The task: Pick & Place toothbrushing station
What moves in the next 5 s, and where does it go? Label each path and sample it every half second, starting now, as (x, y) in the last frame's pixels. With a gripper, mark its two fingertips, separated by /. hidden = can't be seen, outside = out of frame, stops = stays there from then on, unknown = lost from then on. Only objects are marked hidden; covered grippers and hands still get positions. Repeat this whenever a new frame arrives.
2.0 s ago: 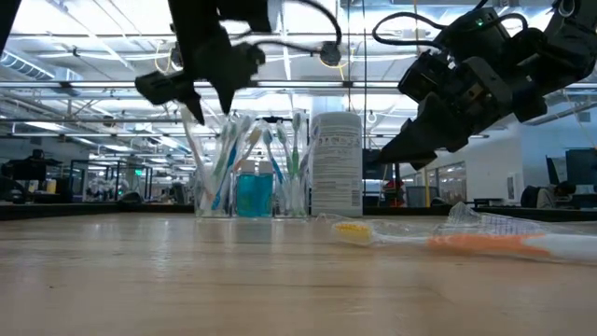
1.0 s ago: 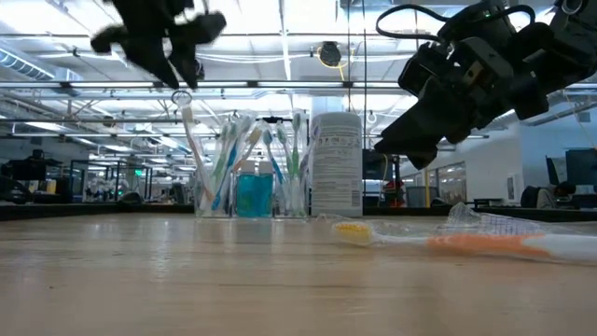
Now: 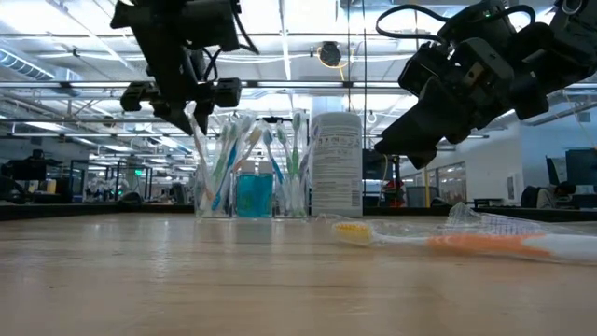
wrapped white and orange toothbrush: (202, 161) (214, 162) (216, 163) stops
wrapped orange toothbrush with yellow bristles: (483, 242) (483, 242) (483, 242) (483, 242) (483, 242) (483, 242) (479, 241) (461, 239) (425, 216) (323, 108) (286, 120)
robot's left gripper: (191, 135)/(204, 135) (220, 136)/(221, 136) (222, 148)/(223, 147) (222, 149)/(225, 149) (221, 142)/(233, 141) (220, 106)/(233, 95) (219, 84)/(234, 79) (226, 84)/(240, 77) (225, 73)/(238, 61) (197, 0)/outside (200, 4)/outside
robot's right gripper: (384, 135)/(378, 146) (384, 135)/(378, 146) (388, 143)/(383, 154) (389, 145)/(384, 156) (390, 147)/(384, 157) (390, 115)/(383, 128) (397, 144)/(388, 155) (407, 253)/(391, 252) (328, 175)/(328, 176) outside (292, 95)/(292, 95)

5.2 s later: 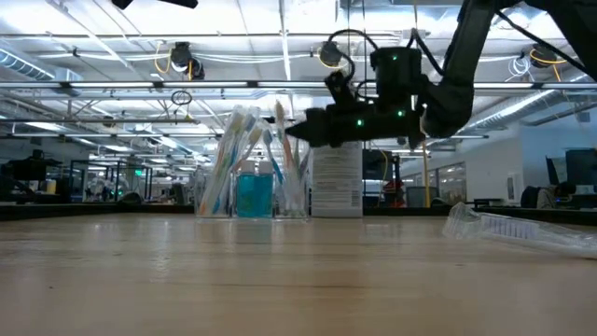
wrapped pale purple toothbrush: (534, 233) (534, 233) (534, 233) (534, 233) (534, 233) (543, 244) (521, 245) (472, 196) (423, 147) (385, 110) (391, 120)
robot's left gripper: (200, 4)/outside (198, 6)/outside (197, 6)/outside (195, 11)/outside (195, 11)/outside (197, 12)/outside (200, 16)/outside (200, 16)/outside (200, 16)/outside (247, 11)/outside (309, 43)/(319, 22)
robot's right gripper: (291, 127)/(291, 127) (292, 135)/(293, 135) (302, 150)/(310, 150) (360, 143)/(366, 149) (515, 175)/(502, 191) (539, 259)/(517, 268) (508, 275)/(501, 276) (445, 222)/(445, 222) (362, 134)/(362, 134) (340, 60)/(340, 60) (346, 74)/(346, 74)

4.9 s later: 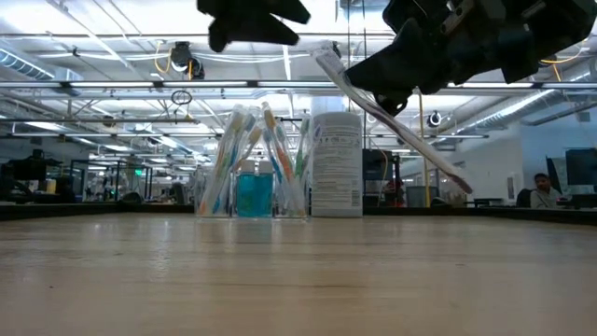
wrapped pale purple toothbrush: (393, 121) (385, 113) (399, 101) (344, 147) (300, 126) (223, 107) (186, 130) (207, 123) (205, 145) (205, 153) (205, 157)
robot's left gripper: (297, 37)/(306, 16) (324, 53)/(333, 30) (323, 54)/(325, 48) (325, 53)/(325, 53) (291, 38)/(291, 38) (221, 27)/(221, 27) (201, 73)/(201, 73) (217, 58)/(217, 58) (222, 89)/(223, 89) (222, 104)/(227, 104) (220, 73)/(227, 69)
robot's right gripper: (347, 77)/(347, 77) (345, 70)/(345, 70) (343, 63)/(343, 63) (347, 69)/(345, 74) (349, 95)/(346, 103) (350, 98)/(347, 104) (350, 98)/(347, 104) (351, 100)/(348, 106) stops

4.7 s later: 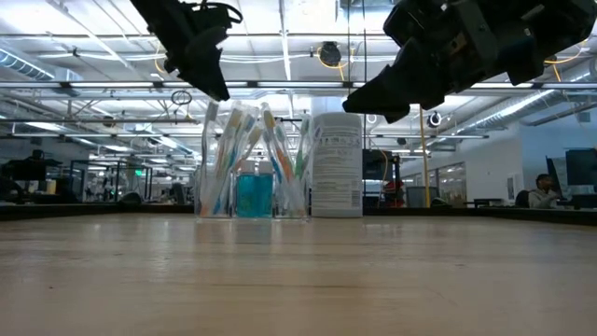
robot's left gripper: (223, 100)/(229, 100) (208, 57)/(215, 50) (152, 49)/(158, 43) (137, 52)/(141, 44) (155, 52)/(154, 42) (158, 72)/(156, 64) (158, 87)/(155, 78) (158, 93)/(155, 86) stops
robot's right gripper: (351, 100)/(347, 105) (353, 108)/(350, 112) (409, 39)/(405, 44) outside (490, 20)/(484, 26) (487, 54)/(482, 58) (486, 54)/(481, 58) (484, 77)/(479, 80) (483, 102)/(478, 105) stops

